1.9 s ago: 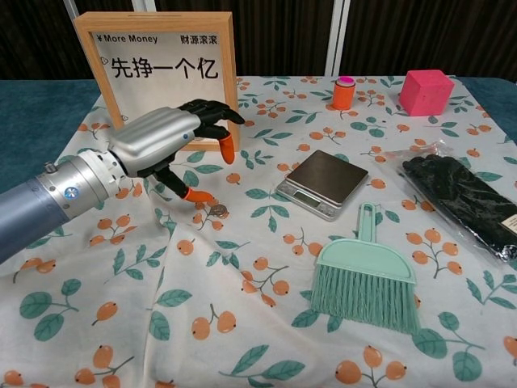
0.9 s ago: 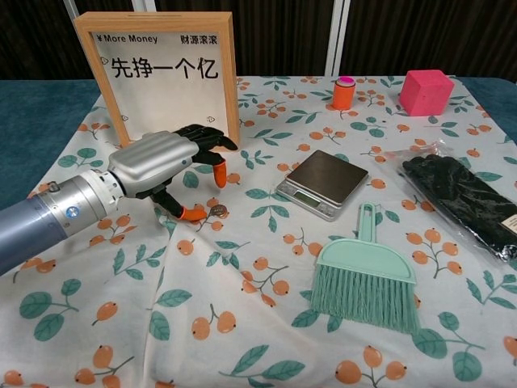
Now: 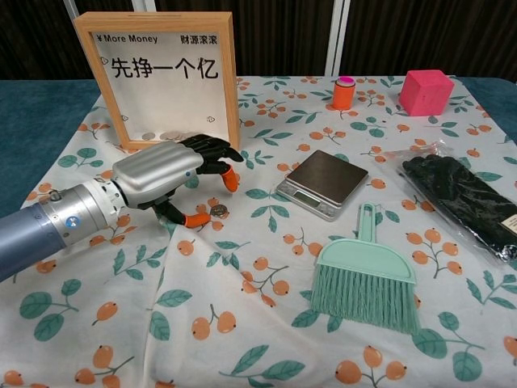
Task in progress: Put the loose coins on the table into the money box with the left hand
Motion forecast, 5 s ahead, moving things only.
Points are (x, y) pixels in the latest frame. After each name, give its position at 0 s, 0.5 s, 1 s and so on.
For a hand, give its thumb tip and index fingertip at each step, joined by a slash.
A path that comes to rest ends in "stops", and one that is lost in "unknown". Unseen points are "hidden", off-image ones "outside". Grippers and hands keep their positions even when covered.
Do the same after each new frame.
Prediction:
silver coin: (218, 210) (220, 210) (220, 210) (218, 207) (217, 205) (216, 204) (201, 205) (198, 172) (199, 126) hidden hidden
robot hand: (208, 217)/(233, 190) (213, 216)/(226, 207) (214, 213)/(225, 208) (211, 211)/(224, 207) (208, 210)/(225, 206) (205, 209)/(221, 205) (201, 211)/(206, 205) (200, 178)/(203, 175) (203, 133)/(206, 129) outside outside

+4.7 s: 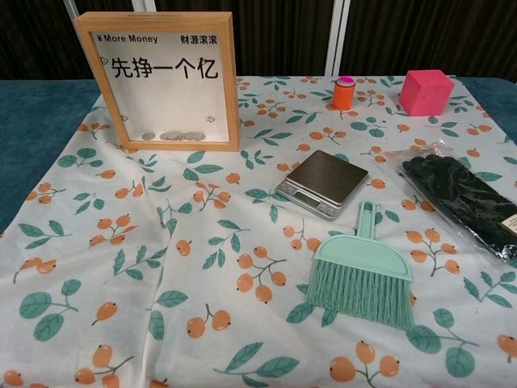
silver coin: hidden hidden hidden hidden (151, 6) (153, 2) (152, 4) (150, 7) (150, 11) (152, 11) (163, 86)
robot hand: outside outside outside (145, 0)/(150, 0) (150, 8)/(155, 6) (153, 4)/(158, 2) (151, 7)/(156, 5) (148, 10)/(154, 6) stops

